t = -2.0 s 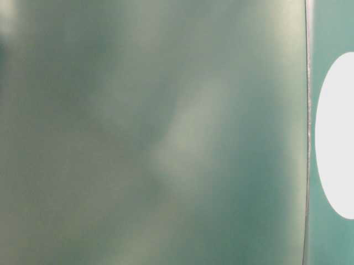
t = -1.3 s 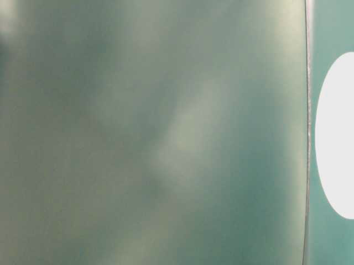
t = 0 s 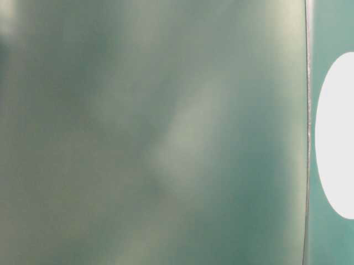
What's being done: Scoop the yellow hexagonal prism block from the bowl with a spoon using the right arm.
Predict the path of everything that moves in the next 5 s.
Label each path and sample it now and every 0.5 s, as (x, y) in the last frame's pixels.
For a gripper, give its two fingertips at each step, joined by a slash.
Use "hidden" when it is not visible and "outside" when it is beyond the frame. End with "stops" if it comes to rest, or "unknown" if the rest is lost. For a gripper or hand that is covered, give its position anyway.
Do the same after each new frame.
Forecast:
red plastic spoon: hidden hidden hidden hidden hidden hidden hidden hidden hidden (299, 28) (264, 44)
robot's right gripper: outside outside outside outside outside outside outside outside outside outside outside/(219, 4)

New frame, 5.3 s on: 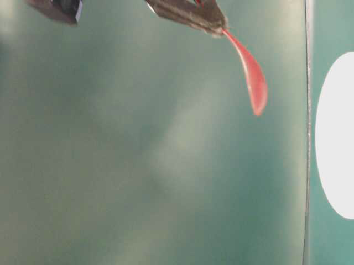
red plastic spoon: (243, 53) (282, 67) (312, 65) (326, 67) (335, 74) (339, 90) (337, 116) (337, 131) (341, 117) (329, 117) (298, 119)
yellow hexagonal block: hidden hidden hidden hidden hidden hidden hidden hidden hidden (343, 170) (307, 167)
robot's right gripper: (211, 21)/(214, 35) (255, 55)/(257, 63) (284, 53)/(281, 61) (313, 64)/(306, 71) (330, 72)/(319, 78) (331, 92)/(320, 97) (327, 120)/(316, 120) (335, 132)/(322, 130) (335, 112)/(320, 112) (327, 109)/(313, 109) (307, 125)/(296, 123)

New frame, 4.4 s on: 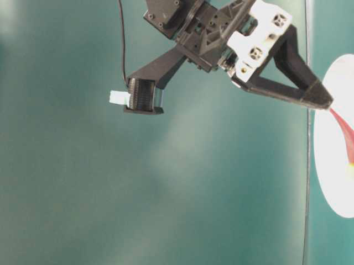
red plastic spoon: (337, 117) (305, 119) (273, 121) (242, 123) (230, 108) (223, 100) stops
yellow hexagonal block: (351, 171) (315, 167) (279, 164) (243, 161) (232, 147) (225, 139) stops
robot's right gripper: (328, 108)/(314, 108) (313, 122)/(301, 120) (271, 123)/(263, 120) (230, 101)/(222, 104) (210, 77)/(205, 84) stops

